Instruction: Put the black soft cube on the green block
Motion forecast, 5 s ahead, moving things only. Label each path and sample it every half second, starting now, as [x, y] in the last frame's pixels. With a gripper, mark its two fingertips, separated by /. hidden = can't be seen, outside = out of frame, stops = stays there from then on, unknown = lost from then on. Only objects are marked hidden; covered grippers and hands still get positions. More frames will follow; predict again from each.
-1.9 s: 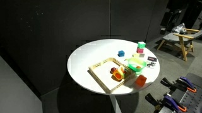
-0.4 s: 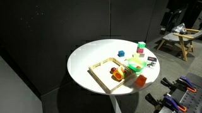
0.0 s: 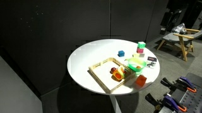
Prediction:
gripper: [169, 32]/[163, 35] [169, 32]/[162, 35] [165, 32]/[159, 35] [160, 32]/[155, 35] [156, 33]/[151, 35] [153, 34]/[147, 36] [151, 35]/[146, 38] [150, 35]/[146, 38] [148, 35]/[146, 38] stops

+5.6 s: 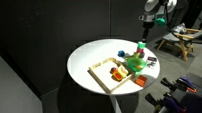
gripper: [145, 39]/[144, 43] [145, 42]/[143, 45] [145, 44]/[143, 48] [143, 46]/[141, 50] [141, 48]/[139, 52] [140, 50]/[138, 54] [139, 51]/[138, 55] stops

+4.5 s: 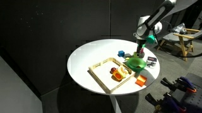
gripper: [140, 51]/[138, 55] [141, 51]/[138, 55] [143, 50]/[138, 54] [149, 50]/[143, 54] [154, 51]/[146, 54] [157, 51]/[149, 54] [157, 52]/[149, 54] [158, 53]/[149, 55] [159, 55]/[149, 56] [159, 57]/[149, 58] [157, 58]/[147, 58]

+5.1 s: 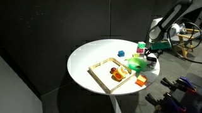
black and white soft cube: [151, 62] [152, 63] [153, 63] [154, 63] [155, 62] [155, 58] [154, 55] [153, 54] [153, 54] [152, 54] [151, 51]
gripper: [157, 58]/[147, 59] [158, 59]/[148, 59] [156, 59]/[150, 59] [155, 60]/[153, 60] [156, 59]/[155, 59] [156, 55]/[154, 55] [154, 52]/[153, 52] [153, 51]/[152, 51] [153, 51]/[152, 51] [153, 51]/[152, 51] [150, 48]/[150, 49]

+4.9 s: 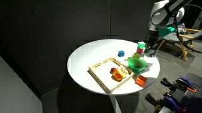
black and white soft cube: [151, 52] [151, 49] [150, 44] [148, 41] [147, 40] [148, 39] [147, 38] [146, 39] [145, 39] stops
gripper: [151, 49]/[150, 50] [151, 46]/[150, 46] [150, 41]/[149, 41] [148, 38]/[148, 38] [148, 37]/[147, 37] [148, 35]/[147, 36] [148, 35]/[147, 35] [147, 35]/[146, 36] stops

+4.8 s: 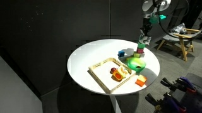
gripper: [146, 36]/[145, 36] [146, 36]/[145, 36] [148, 35]/[143, 37] [149, 34]/[142, 36] [149, 33]/[142, 35] [151, 31]/[143, 33] [152, 29]/[145, 31] [154, 29]/[148, 32] [158, 32]/[152, 35] [162, 34]/[157, 37] [167, 36]/[160, 39]

